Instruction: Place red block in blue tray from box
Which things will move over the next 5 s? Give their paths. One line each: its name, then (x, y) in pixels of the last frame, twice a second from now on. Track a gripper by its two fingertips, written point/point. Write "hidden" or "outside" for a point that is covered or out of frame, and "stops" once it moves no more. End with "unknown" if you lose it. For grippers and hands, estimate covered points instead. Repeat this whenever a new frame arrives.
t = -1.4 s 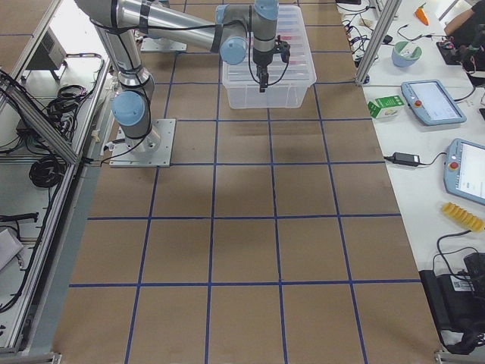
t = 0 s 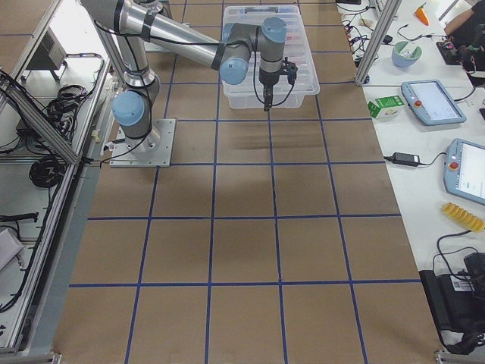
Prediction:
clear plastic box lid: (269, 54) (270, 61) (270, 67) (271, 73) stops
robot's left gripper: outside outside outside outside outside (262, 2)/(261, 11) (258, 15)/(257, 24) (256, 23)/(256, 32) (250, 29)/(251, 39) (248, 34)/(249, 44) (248, 37)/(248, 47)
robot's right gripper: (267, 99)/(267, 115) (266, 107)/(266, 122) (266, 114)/(266, 130) (266, 118)/(265, 134) (266, 116)/(265, 132) (268, 91)/(268, 108) (263, 52)/(264, 67) (261, 44)/(262, 59) stops

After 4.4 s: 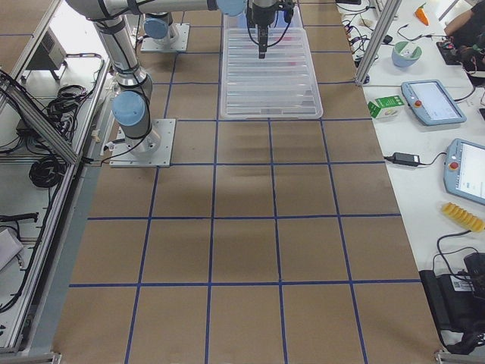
clear plastic box lid: (271, 73) (271, 73) (271, 73) (271, 73) (271, 73) (271, 73) (271, 72) (271, 72) (270, 70) (270, 60) (269, 50)
robot's left gripper: (248, 33)/(249, 43) (248, 37)/(248, 46) (248, 40)/(248, 48) (251, 40)/(251, 43) (261, 13)/(262, 16) outside outside/(260, 1) (260, 13)/(260, 15) (262, 11)/(262, 16) outside outside
robot's right gripper: (261, 43)/(262, 58) (261, 43)/(262, 58) (261, 44)/(262, 59) (261, 44)/(262, 59) (265, 46)/(266, 62) (271, 79)/(273, 97) (264, 110)/(266, 129) (265, 126)/(266, 144) (266, 120)/(268, 138) (267, 107)/(269, 124) (266, 92)/(269, 108)

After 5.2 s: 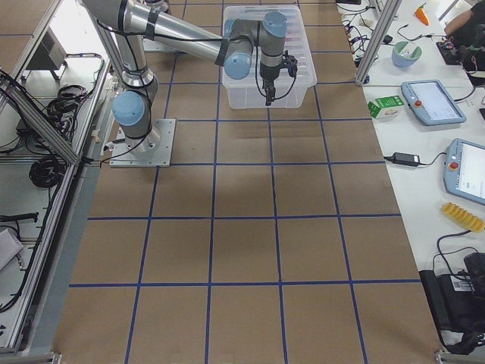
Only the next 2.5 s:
robot's right gripper: (265, 89)/(268, 105) (271, 79)/(275, 95) (268, 44)/(271, 59) (264, 38)/(267, 52) stops

